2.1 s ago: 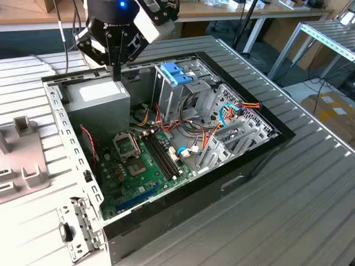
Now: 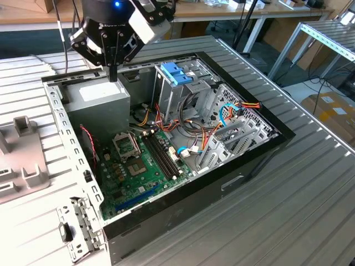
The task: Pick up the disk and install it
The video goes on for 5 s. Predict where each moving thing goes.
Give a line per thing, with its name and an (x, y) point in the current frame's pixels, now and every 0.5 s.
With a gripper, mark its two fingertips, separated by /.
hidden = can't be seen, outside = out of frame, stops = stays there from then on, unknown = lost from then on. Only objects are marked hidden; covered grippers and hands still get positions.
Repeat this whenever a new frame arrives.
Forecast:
gripper: (115, 80)/(114, 80) (113, 80)/(113, 80) (111, 81)/(111, 81) (110, 81)/(110, 81) (109, 81)/(109, 81) (108, 81)/(108, 81) (107, 82)/(107, 82) (106, 82)/(106, 82) (105, 82)/(105, 82) (103, 83)/(102, 83) (101, 83)/(101, 83)

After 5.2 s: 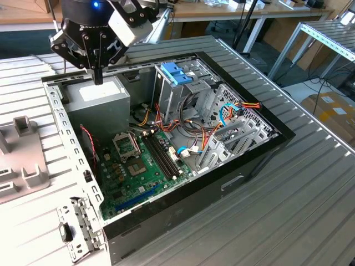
gripper: (100, 83)/(100, 83) (99, 83)/(98, 84) (97, 84)/(96, 84) (95, 84)/(95, 84) (94, 84)/(94, 85) (92, 85)/(91, 85) (90, 85)/(90, 85) (89, 86)/(88, 86) (87, 86)/(87, 86) (86, 86)/(85, 86) (84, 87)/(83, 87)

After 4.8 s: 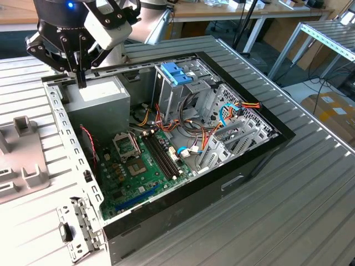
gripper: (84, 86)/(84, 87) (82, 87)/(82, 87) (80, 87)/(80, 87) (78, 88)/(77, 88) (76, 88)/(76, 88) (74, 89)/(74, 89) (73, 89)/(72, 89) (71, 89)/(71, 89) (69, 90)/(69, 90) (67, 90)/(67, 90) (65, 91)/(65, 91)

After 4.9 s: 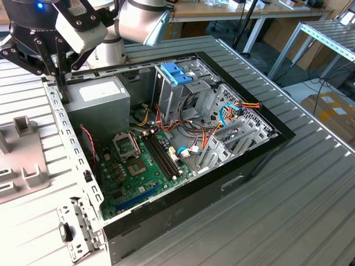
gripper: (65, 90)/(65, 91) (63, 91)/(63, 91) (61, 91)/(60, 91) (59, 92)/(59, 92) (57, 92)/(56, 92) (55, 93)/(55, 93) (53, 93)/(53, 93) (51, 94)/(51, 94) (49, 94)/(49, 94) (46, 95)/(45, 95) (42, 96)/(42, 96)

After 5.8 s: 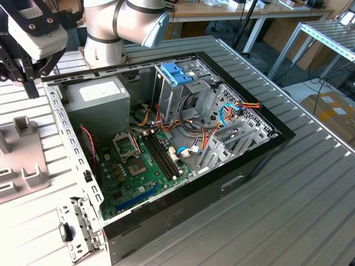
gripper: (37, 97)/(37, 97) (34, 98)/(34, 98) (30, 98)/(30, 98) (25, 100)/(24, 100) (20, 101)/(19, 101) (16, 102)/(15, 102) (12, 103)/(11, 103) (8, 104)/(7, 104) (3, 104)/(3, 105) outside outside

